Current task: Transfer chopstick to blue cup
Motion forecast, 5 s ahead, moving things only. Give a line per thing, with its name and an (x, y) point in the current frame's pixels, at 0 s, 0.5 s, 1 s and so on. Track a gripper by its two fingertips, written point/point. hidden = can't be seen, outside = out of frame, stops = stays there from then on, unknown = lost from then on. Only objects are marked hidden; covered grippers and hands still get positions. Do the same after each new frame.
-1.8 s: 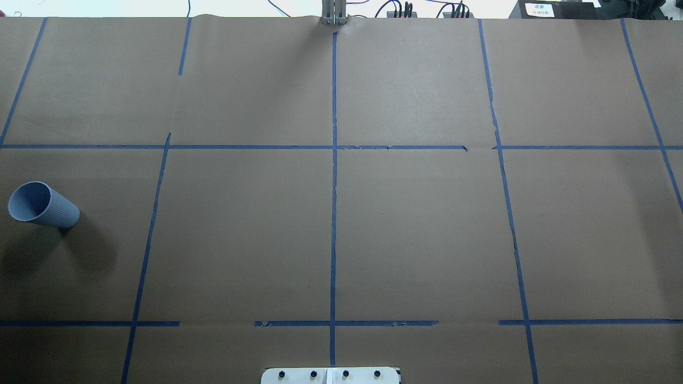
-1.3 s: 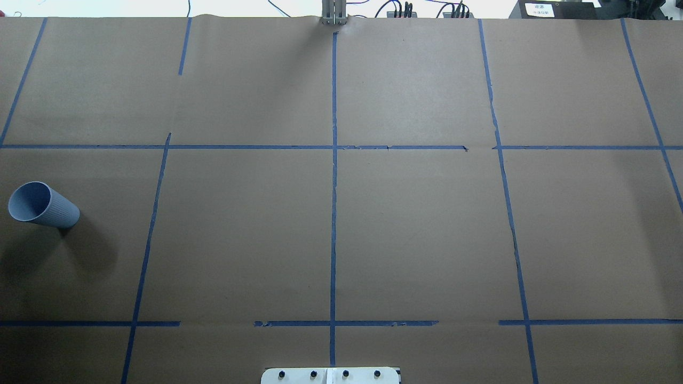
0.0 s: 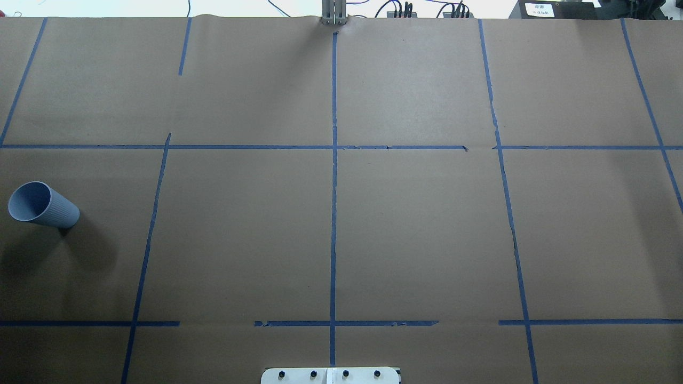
blue cup: (45, 206) (45, 206) (45, 206) (49, 201) (55, 195) (137, 191) (237, 187) (315, 188) (328, 190) stops
robot's left gripper: outside outside/(19, 182) outside/(33, 195) (13, 200)/(38, 198) (33, 195)/(35, 195) (76, 159)/(78, 159) (223, 170)/(225, 169) (294, 188)/(296, 187) (310, 190)/(312, 190) (300, 190)/(323, 185) (263, 152)/(307, 142)

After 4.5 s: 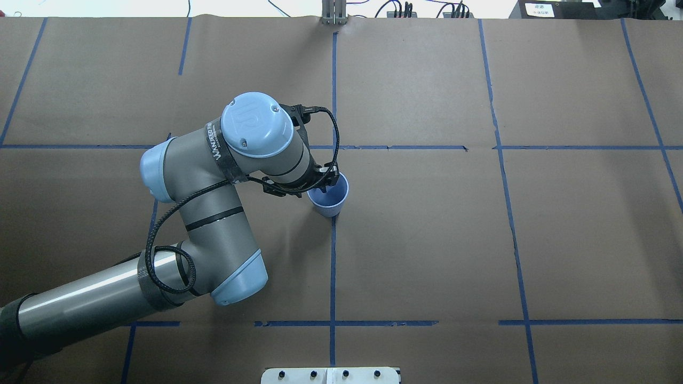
robot's left gripper: (301, 190)/(322, 186) (267, 156)/(311, 146) (189, 104)/(239, 99) (147, 88)/(198, 84) (145, 86)/(197, 83) (146, 86)/(197, 83) (145, 86)/(196, 83) (145, 86)/(196, 83) (142, 88)/(193, 86) (133, 94)/(185, 91) (96, 91)/(148, 92)

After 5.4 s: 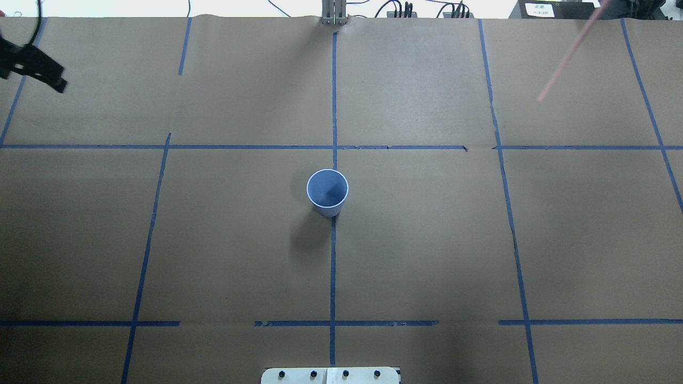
pink chopstick: (574, 49) (442, 66) (354, 100) (323, 127) (327, 150) (331, 159) (335, 165) stops
robot's left gripper: (10, 74)/(61, 87) outside outside outside outside outside outside outside outside outside outside
robot's right gripper: outside (458, 10)/(463, 12) (358, 61)/(364, 62) (328, 81)/(333, 83) (331, 108)/(335, 109) (323, 121)/(345, 125) (353, 104)/(404, 112) (516, 86)/(567, 85) (679, 109)/outside outside outside

